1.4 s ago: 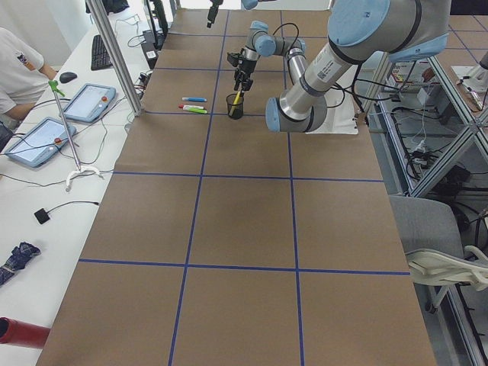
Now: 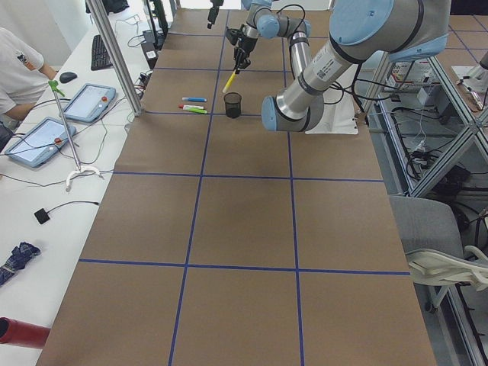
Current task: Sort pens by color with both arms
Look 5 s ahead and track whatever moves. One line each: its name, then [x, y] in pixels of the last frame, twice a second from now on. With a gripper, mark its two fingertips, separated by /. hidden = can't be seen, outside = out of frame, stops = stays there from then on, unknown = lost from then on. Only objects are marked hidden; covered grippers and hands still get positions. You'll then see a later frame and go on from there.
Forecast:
yellow marker pen: [230, 81] [209, 88] [188, 94] [170, 101] [167, 109] [170, 112] [174, 115] stops
robot's left gripper: [237, 75]/[235, 73] [221, 68]/[221, 66] [196, 81]/[196, 79] [175, 101]/[175, 99] [173, 108]/[173, 105] [176, 108]/[176, 106] [177, 109]/[177, 96] [176, 113]/[177, 97] [175, 139]/[180, 123] [171, 186]/[180, 167] [174, 220]/[185, 200]
robot's right gripper: [210, 30]/[213, 26] [210, 31]/[213, 27] [210, 31]/[213, 27] [210, 31]/[213, 27] [209, 31]/[212, 26] [209, 31]/[212, 26] [209, 31]/[212, 27] [208, 31]/[211, 26] [208, 25]/[210, 19] [214, 18]/[214, 11] [220, 10]/[220, 4]

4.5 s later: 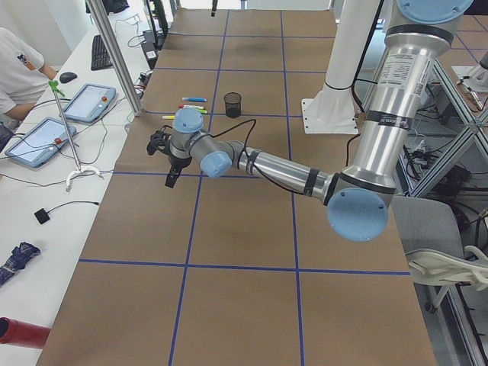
robot's left gripper: [171, 187]/[180, 168] [174, 221]/[185, 201] [185, 225]/[194, 203] [187, 222]/[195, 198] [185, 223]/[193, 199] [188, 225]/[195, 201] [193, 234]/[202, 209] [203, 244]/[210, 219] [202, 237]/[210, 212] [209, 237]/[217, 212] [208, 235]/[216, 211]
robot's right gripper: [214, 17]/[214, 11] [220, 10]/[220, 4] [222, 14]/[222, 8] [223, 15]/[223, 9] [222, 15]/[222, 9] [221, 14]/[220, 8] [220, 13]/[220, 7] [221, 12]/[221, 6] [223, 11]/[223, 4] [225, 11]/[224, 4] [228, 10]/[228, 4]

